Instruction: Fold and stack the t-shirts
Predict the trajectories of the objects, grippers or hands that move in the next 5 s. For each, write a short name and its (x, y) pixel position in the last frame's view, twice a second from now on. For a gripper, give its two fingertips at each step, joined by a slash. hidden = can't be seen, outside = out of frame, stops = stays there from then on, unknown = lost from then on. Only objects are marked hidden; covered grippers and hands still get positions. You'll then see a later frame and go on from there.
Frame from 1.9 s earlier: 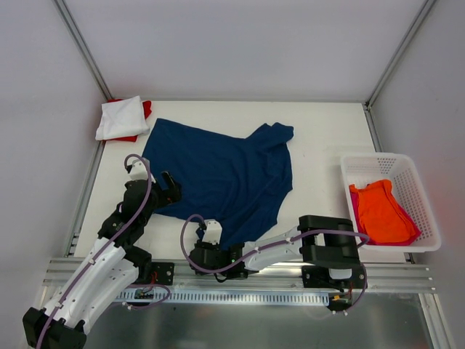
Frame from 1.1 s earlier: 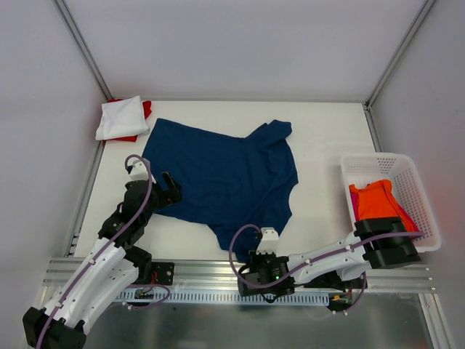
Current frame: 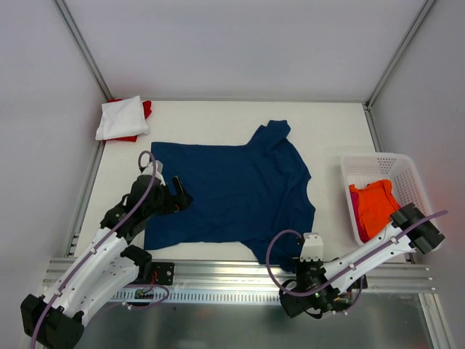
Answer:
robot's left gripper: (170, 203)/(191, 198) (157, 213)/(183, 207) (151, 249)/(179, 242) (167, 260)/(189, 244) (160, 251)/(182, 235) (159, 244)/(183, 230) (156, 244)/(179, 229) (155, 246)/(176, 232) (165, 234)/(165, 233) (174, 230)/(175, 230) (190, 219)/(190, 218)
robot's right gripper: (303, 274)/(303, 274) (296, 254)/(296, 254) (292, 238)/(292, 238) (287, 235)/(287, 235) (282, 241)/(282, 241) (281, 241)/(281, 241) (282, 241)/(282, 241) (282, 240)/(282, 240) (289, 241)/(289, 241) (298, 240)/(298, 240) (301, 225)/(301, 225)

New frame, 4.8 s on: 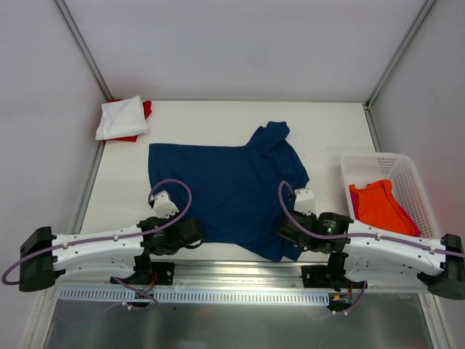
dark blue Mickey Mouse t-shirt: (235, 193) (239, 187) (233, 198) (228, 228) (227, 274) (248, 276) (253, 236) (249, 213) (245, 195) (293, 168) (263, 236)
robot's left gripper: (187, 224)/(188, 223) (198, 213)/(198, 213) (154, 183)/(154, 183) (115, 208)/(115, 209) (61, 287)/(60, 288) (66, 274)/(66, 275) (196, 150)/(197, 150) (200, 142)/(201, 142) (198, 130)/(198, 130) (122, 133)/(123, 133) (114, 188)/(115, 189)
robot's right gripper: (299, 233)/(299, 233) (310, 213)/(310, 213) (354, 176)/(354, 176) (403, 166)/(403, 166) (403, 226)/(403, 226) (452, 228)/(452, 228) (316, 127)/(316, 127) (294, 128)/(294, 128) (301, 126)/(301, 126) outside (458, 222)/(458, 222)

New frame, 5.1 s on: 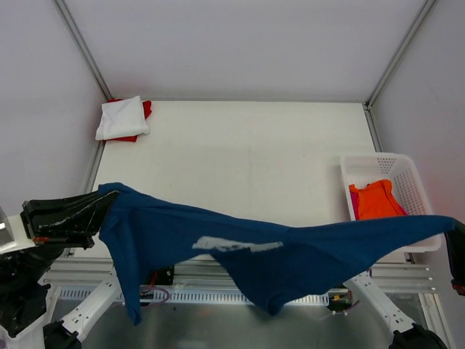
dark blue Mickey Mouse t-shirt: (257, 247) (252, 214) (248, 205) (246, 184) (245, 179) stops
robot's left gripper: (116, 186)/(116, 187) (162, 136)/(163, 137) (197, 135)/(198, 135) (199, 115)/(200, 115) (154, 109)/(176, 106) (155, 113)/(181, 110) (159, 172)/(183, 174) (155, 186)/(179, 188) (162, 180)/(185, 183) (166, 178)/(179, 179) (170, 179)/(170, 179)
robot's right gripper: (448, 214)/(448, 214) (367, 123)/(367, 123) (308, 124)/(308, 124) (314, 103)/(314, 103) (311, 97)/(332, 96) (301, 113)/(330, 118) (299, 169)/(328, 174) (306, 186)/(336, 191) (308, 189)/(339, 194) (303, 190)/(333, 195) (282, 197)/(312, 201)

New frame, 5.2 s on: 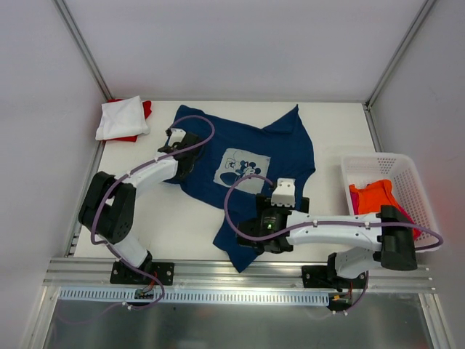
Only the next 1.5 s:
robot's left gripper: (164, 171)/(164, 171) (144, 170)/(145, 170) (121, 180)/(144, 180) (140, 141)/(171, 134)
robot's right gripper: (271, 205)/(300, 207) (267, 211)/(296, 213) (267, 214)/(296, 215) (272, 211)/(272, 211)

